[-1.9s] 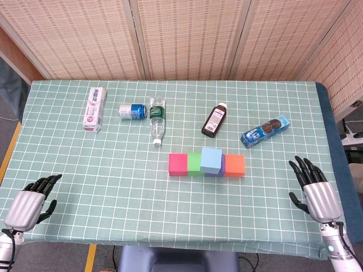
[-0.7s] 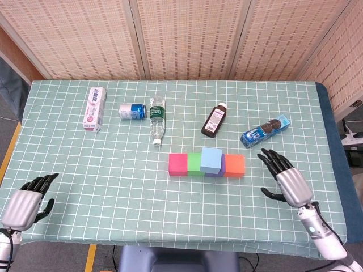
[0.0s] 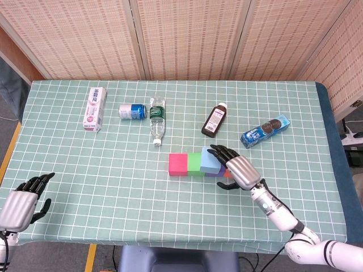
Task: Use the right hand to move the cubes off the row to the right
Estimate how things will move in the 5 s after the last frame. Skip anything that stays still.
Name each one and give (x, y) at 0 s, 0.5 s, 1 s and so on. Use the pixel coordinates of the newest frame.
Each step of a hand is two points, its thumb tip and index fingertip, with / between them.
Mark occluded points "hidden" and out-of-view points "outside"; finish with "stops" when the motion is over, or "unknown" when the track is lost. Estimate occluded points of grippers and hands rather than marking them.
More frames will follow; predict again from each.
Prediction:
light blue cube: (211, 160) (211, 163) (219, 162) (264, 195) (270, 196) (283, 205) (304, 186) (297, 186) stops
orange cube: (234, 165) (234, 165) (236, 167) (252, 176) (255, 169) (255, 169) (255, 169) (255, 169) (255, 170) (260, 173) (282, 164)
right robot hand: (217, 183)/(208, 150) (211, 175)/(203, 151) (217, 171)/(215, 158) (261, 205)/(258, 190) (267, 206)/(264, 192) (281, 216)/(275, 193) (277, 210)/(270, 175) (259, 190)/(253, 157) (252, 184)/(244, 158) (256, 182)/(253, 164) (277, 173)/(276, 155)

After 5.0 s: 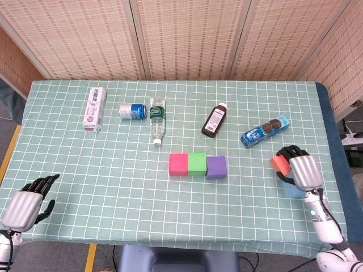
purple cube: (217, 168) (217, 168) (217, 168) (217, 168) (217, 168) (223, 168) (236, 172) (242, 193) (242, 197) stops
right robot hand: (277, 173)/(276, 155) (279, 171)/(277, 147) (257, 180)/(250, 157) (234, 184)/(226, 157) (226, 181)/(218, 157) (231, 179)/(225, 159) (244, 182)/(239, 163) (252, 202)/(243, 180) (240, 192)/(231, 160) (217, 179)/(209, 147) (205, 176)/(197, 152)

